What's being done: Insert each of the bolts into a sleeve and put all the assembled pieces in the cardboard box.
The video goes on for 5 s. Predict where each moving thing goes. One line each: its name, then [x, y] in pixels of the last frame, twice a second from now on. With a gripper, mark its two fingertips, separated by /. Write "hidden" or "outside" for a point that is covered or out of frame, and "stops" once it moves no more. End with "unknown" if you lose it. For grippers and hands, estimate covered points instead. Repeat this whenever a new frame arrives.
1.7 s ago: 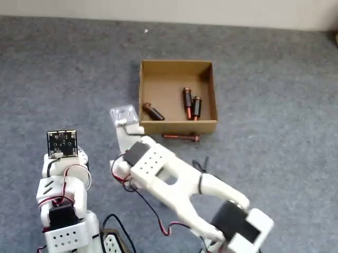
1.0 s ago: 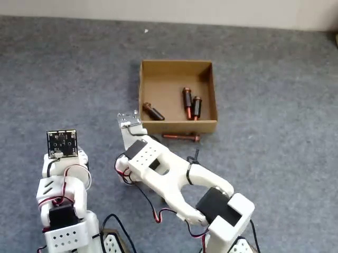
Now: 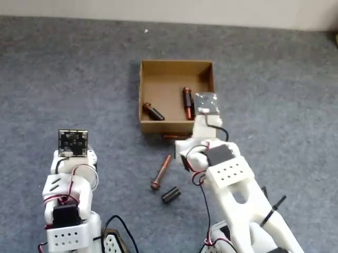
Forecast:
black sleeve: hidden hidden [236, 129] [242, 130] [257, 131] [266, 128] [266, 128] [266, 128] [265, 127] [260, 126] [229, 129]
left gripper: [81, 151]/[85, 152] [97, 148]/[101, 149] [113, 144]/[118, 146] [121, 144]/[125, 147] [151, 139]/[155, 143] [173, 134]/[176, 144] [179, 131]/[181, 142] [179, 129]/[180, 138] [172, 128]/[174, 133] [150, 126]/[153, 129] [133, 119]/[136, 121]
right gripper: [197, 149]/[205, 149] [212, 139]/[221, 142] [227, 129]/[236, 134] [237, 128]/[246, 133] [251, 128]/[260, 135] [259, 124]/[268, 132] [259, 124]/[268, 132] [259, 124]/[268, 132] [258, 124]/[267, 132] [254, 123]/[263, 130] [222, 128]/[233, 132]

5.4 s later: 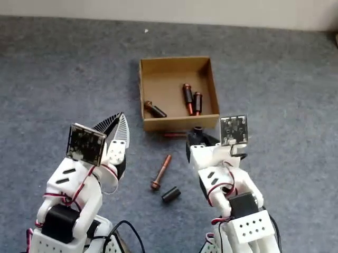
black sleeve: [198, 133] [230, 121] [277, 120] [277, 120] [277, 120] [277, 120] [277, 120] [277, 120] [277, 120] [270, 119] [254, 121]
left gripper: [121, 112]/[124, 113] [141, 117]/[145, 120] [172, 129]/[176, 137] [182, 130]/[184, 141] [184, 131]/[186, 140] [183, 130]/[185, 140] [183, 129]/[185, 139] [184, 128]/[185, 135] [181, 126]/[183, 132] [171, 122]/[174, 127] [157, 119]/[161, 122]
right gripper: [192, 133]/[203, 133] [223, 122]/[235, 124] [269, 117]/[280, 125] [269, 117]/[280, 125] [269, 117]/[280, 125] [269, 117]/[280, 125] [269, 117]/[280, 125] [269, 117]/[280, 125] [269, 117]/[280, 125] [263, 116]/[274, 123] [246, 119]/[258, 126]

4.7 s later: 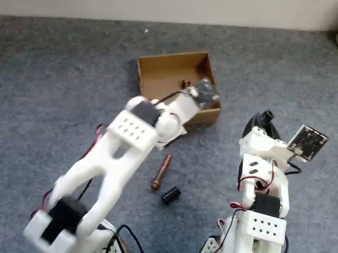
copper bolt: hidden hidden [144, 114] [130, 105] [154, 116] [162, 118] [162, 119] [166, 122] [177, 126] [187, 130] [196, 133]
black sleeve: [266, 118] [246, 124] [222, 123] [186, 134] [173, 139] [170, 139] [168, 140] [171, 138] [179, 134] [187, 131] [196, 135]
left gripper: [165, 120]/[168, 125] [151, 118]/[156, 121] [140, 114]/[148, 116] [127, 104]/[136, 104] [150, 115]/[160, 116] [158, 117]/[169, 118] [157, 117]/[168, 118] [157, 123]/[167, 125] [153, 133]/[163, 137] [149, 143]/[158, 149] [114, 146]/[121, 149]
right gripper: [259, 115]/[270, 122] [238, 122]/[249, 129] [216, 124]/[228, 125] [181, 137]/[192, 134] [168, 141]/[178, 135] [165, 142]/[175, 134] [163, 143]/[173, 135] [165, 141]/[176, 134] [173, 136]/[185, 131] [181, 132]/[195, 128] [189, 136]/[203, 133]

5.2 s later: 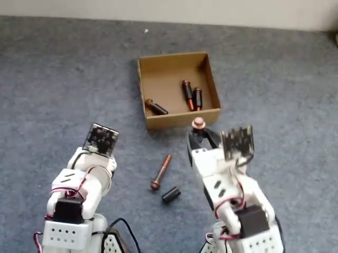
copper bolt: [198, 130] [180, 80] [180, 93] [180, 100] stops
black sleeve: [198, 131] [180, 81] hidden hidden hidden [181, 100] stops
black sleeve: [171, 195] [171, 195] [171, 195] [171, 195] [171, 195] hidden hidden [177, 190] hidden [155, 206] hidden
left gripper: [101, 147]/[108, 148] [98, 147]/[105, 149] [97, 147]/[103, 149] [92, 148]/[99, 149] [86, 149]/[92, 150] stops
right gripper: [191, 133]/[205, 130] [173, 83]/[186, 82] [174, 96]/[187, 94] [173, 123]/[187, 120] [171, 160]/[184, 158] [166, 188]/[179, 184] [166, 196]/[177, 192] [170, 191]/[179, 187] [183, 187]/[192, 184] [168, 200]/[175, 195] [157, 217]/[163, 210]

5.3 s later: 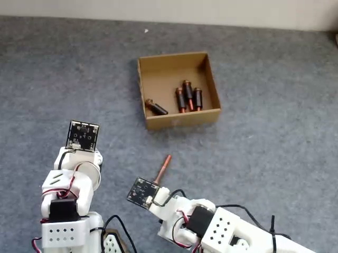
black sleeve: hidden hidden [155, 187] [141, 225] hidden hidden hidden hidden hidden hidden [172, 174]
right gripper: [162, 225]/[166, 217] [157, 208]/[163, 201] [152, 191]/[160, 184] [141, 233]/[146, 224] [146, 243]/[149, 234] [145, 239]/[149, 231] [145, 242]/[149, 233] [147, 242]/[151, 234] [149, 243]/[153, 235] [159, 211]/[165, 203] [168, 178]/[177, 172]

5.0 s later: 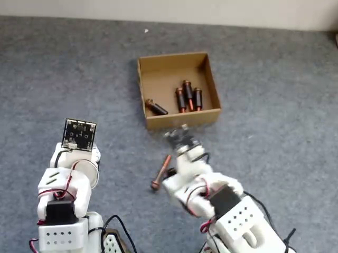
copper bolt: [161, 172] [161, 172] [161, 172] [158, 171] [145, 161] [132, 152] [124, 148] [120, 147] stops
black sleeve: [172, 174] [201, 149] [219, 141] [233, 134] stops
left gripper: [84, 147]/[90, 148] [114, 152]/[120, 155] [137, 160]/[146, 164] [153, 164]/[164, 169] [139, 157]/[147, 158] [125, 149]/[131, 146] [115, 145]/[121, 139] [108, 143]/[116, 136] [96, 134]/[105, 132] [101, 132]/[107, 141] [108, 137]/[110, 148]
right gripper: [168, 178]/[177, 172] [194, 151]/[206, 150] [212, 141]/[224, 143] [226, 133]/[238, 138] stops

